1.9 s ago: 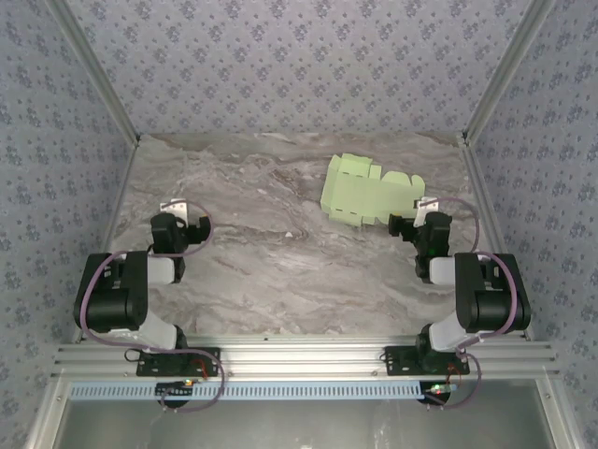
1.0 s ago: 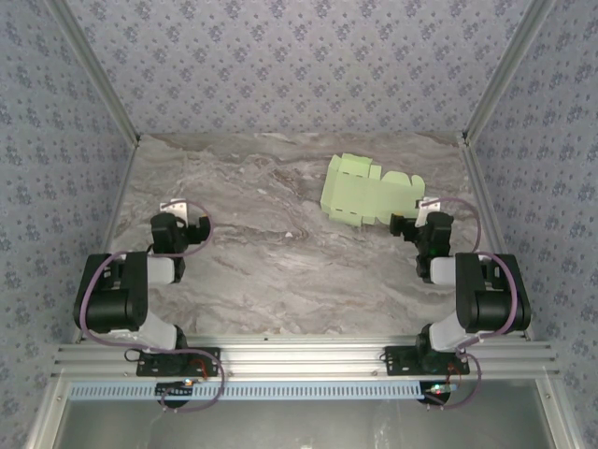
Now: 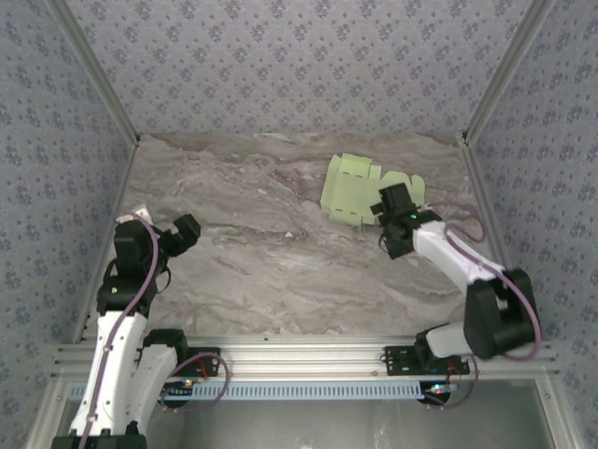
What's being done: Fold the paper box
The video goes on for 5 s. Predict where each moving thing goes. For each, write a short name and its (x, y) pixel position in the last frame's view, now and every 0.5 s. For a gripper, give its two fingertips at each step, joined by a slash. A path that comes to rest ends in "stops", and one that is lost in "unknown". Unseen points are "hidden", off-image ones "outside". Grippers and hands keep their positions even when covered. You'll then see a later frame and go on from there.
light green paper box: (370, 192) (370, 192) (370, 192) (345, 195) (301, 222) (284, 232) (283, 236) (287, 247) (293, 265) stops
robot's left gripper: (161, 237)/(190, 220) (165, 247)/(193, 229) (166, 249)/(193, 230) (169, 249)/(195, 228) (185, 254)/(208, 236) (220, 262)/(243, 250) (239, 255)/(256, 249) (214, 228)/(245, 224) (209, 218)/(238, 213) (245, 210)/(270, 217) (309, 192)/(317, 213)
robot's right gripper: (381, 214)/(393, 245) (344, 202)/(348, 224) (348, 218)/(350, 229) (354, 227)/(354, 229) (331, 235)/(331, 235) (327, 233)/(328, 233) (326, 235)/(328, 235) (327, 228)/(327, 228) (311, 225)/(311, 221) (322, 195)/(351, 181) (371, 216)/(392, 237)

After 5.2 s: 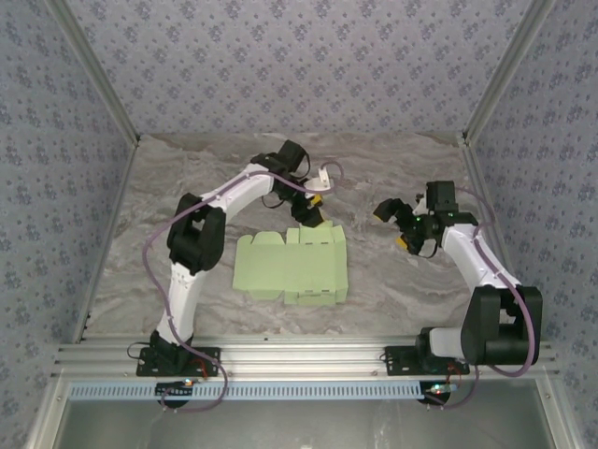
light green paper box: (293, 265) (294, 264) (298, 261) (314, 248) (328, 249) (332, 251) (331, 252) (330, 253) (330, 257) (339, 259) (350, 257)
robot's left gripper: (320, 206)/(323, 222) (319, 215)/(321, 226) (317, 224)/(317, 224) (302, 204)/(303, 204) (289, 224)/(289, 224) (284, 229)/(284, 228) (283, 229)/(284, 229) (282, 228)/(282, 227) (287, 226)/(288, 226) (302, 221)/(302, 222) (311, 224)/(311, 225)
robot's right gripper: (376, 216)/(395, 239) (378, 219)/(395, 243) (377, 225)/(393, 246) (342, 218)/(363, 232) (311, 232)/(335, 240) (291, 246)/(314, 244) (287, 247)/(309, 243) (304, 244)/(322, 244) (315, 232)/(333, 242) (333, 199)/(343, 224) (341, 205)/(343, 219)

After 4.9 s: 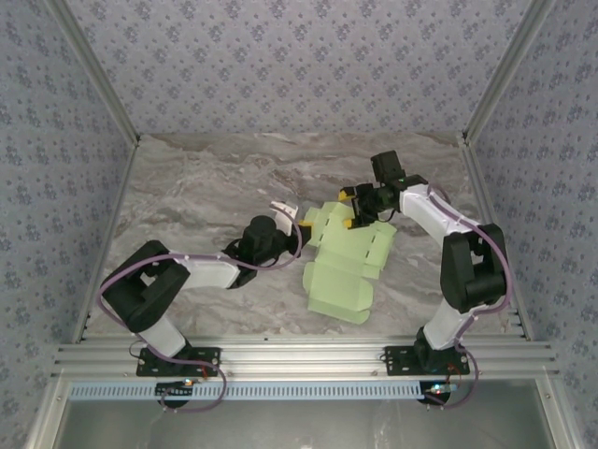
light green paper box: (347, 259) (363, 251) (350, 231) (354, 220) (352, 224) (342, 220) (332, 216) (318, 218) (312, 224) (317, 226) (320, 226)
robot's left gripper: (311, 225)/(312, 225) (297, 225)/(314, 234) (253, 231)/(280, 245) (266, 240)/(291, 258) (296, 227)/(318, 245) (316, 228)/(332, 244) (302, 241)/(322, 257) (255, 234)/(276, 245) (236, 242)/(256, 251) (260, 240)/(277, 252) (280, 234)/(289, 241)
robot's right gripper: (340, 202)/(344, 222) (337, 213)/(338, 214) (319, 209)/(319, 210) (324, 206)/(325, 207) (322, 212)/(322, 212) (323, 216)/(323, 216) (322, 214)/(322, 215) (287, 205)/(287, 205) (285, 210)/(285, 210) (293, 211)/(293, 211) (294, 211)/(294, 211)

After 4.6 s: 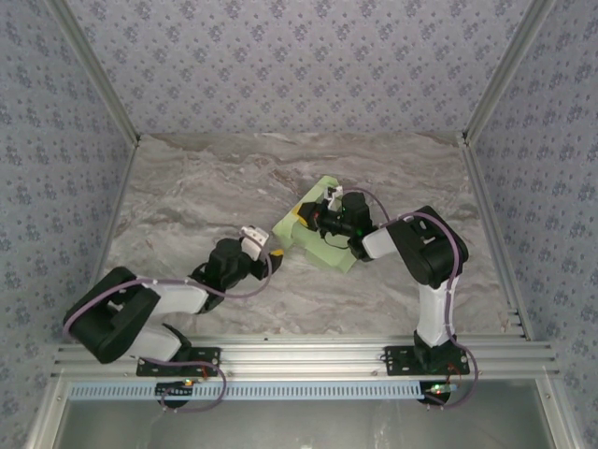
light green paper box: (318, 226) (320, 226) (322, 225) (321, 224) (321, 221) (326, 219) (330, 220) (332, 220) (332, 219) stops
robot's left gripper: (264, 239)/(281, 251) (283, 233)/(291, 240) (292, 234)/(300, 241) (286, 230)/(298, 238) (281, 226)/(293, 233) (283, 224)/(295, 231) (284, 225)/(296, 232) (285, 226)/(297, 233) (287, 226)/(299, 233) stops
robot's right gripper: (294, 211)/(294, 211) (295, 210)/(295, 210) (296, 211)/(296, 211) (294, 209)/(294, 210) (302, 205)/(303, 209) (312, 193)/(317, 205) (307, 181)/(319, 195) (300, 183)/(312, 195) (299, 185)/(310, 195) (296, 176)/(306, 187) (300, 186)/(302, 188)

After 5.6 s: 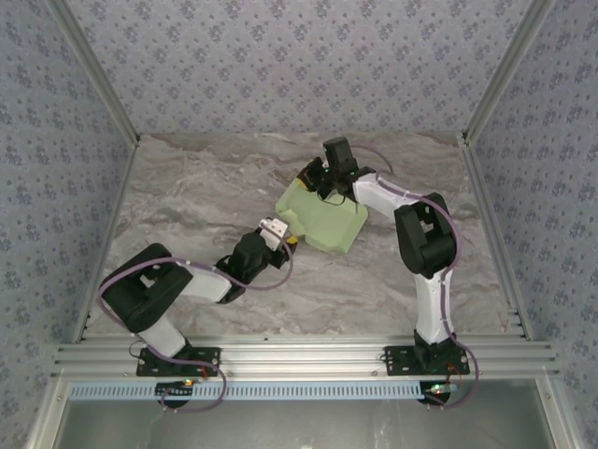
light green paper box: (321, 210) (318, 214) (316, 215) (315, 218) (313, 224) (311, 231) (307, 240) (303, 248) (301, 257) (306, 263) (305, 264)
robot's left gripper: (276, 227)/(293, 237) (258, 225)/(272, 232) (274, 228)/(288, 237) (276, 225)/(287, 231) (281, 225)/(289, 229) (276, 220)/(286, 224) (272, 219)/(278, 221) (272, 221)/(274, 222) (285, 225)/(287, 226) (299, 228)/(300, 229) (294, 229)/(301, 236)
robot's right gripper: (298, 179)/(298, 179) (300, 186)/(300, 187) (304, 184)/(304, 184) (305, 191)/(305, 191) (310, 197)/(310, 197) (311, 204)/(311, 205) (307, 211)/(307, 211) (312, 220)/(315, 228) (354, 195)/(369, 205) (321, 230)/(336, 233) (309, 236)/(319, 237)

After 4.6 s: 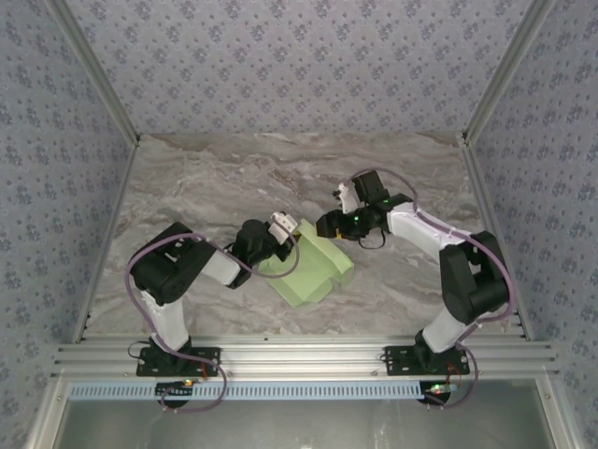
light green paper box: (306, 264) (305, 264) (306, 261) (302, 261) (297, 261) (293, 264) (294, 265) (291, 260) (272, 250) (261, 242) (263, 237)
robot's left gripper: (299, 228)/(300, 229) (295, 231)/(301, 236) (295, 228)/(298, 230) (291, 225)/(299, 231) (276, 232)/(286, 240) (280, 227)/(288, 234) (286, 228)/(288, 230) (281, 223)/(283, 224) (252, 210)/(253, 210) (239, 215)/(240, 216) (250, 215)/(252, 215)
robot's right gripper: (317, 233)/(330, 235) (308, 236)/(317, 237) (309, 234)/(317, 235) (308, 234)/(315, 236) (306, 234)/(313, 235) (305, 234)/(311, 235) (299, 238)/(305, 239) (322, 220)/(334, 221) (334, 244)/(348, 234) (310, 249)/(321, 231) (308, 243)/(319, 223)

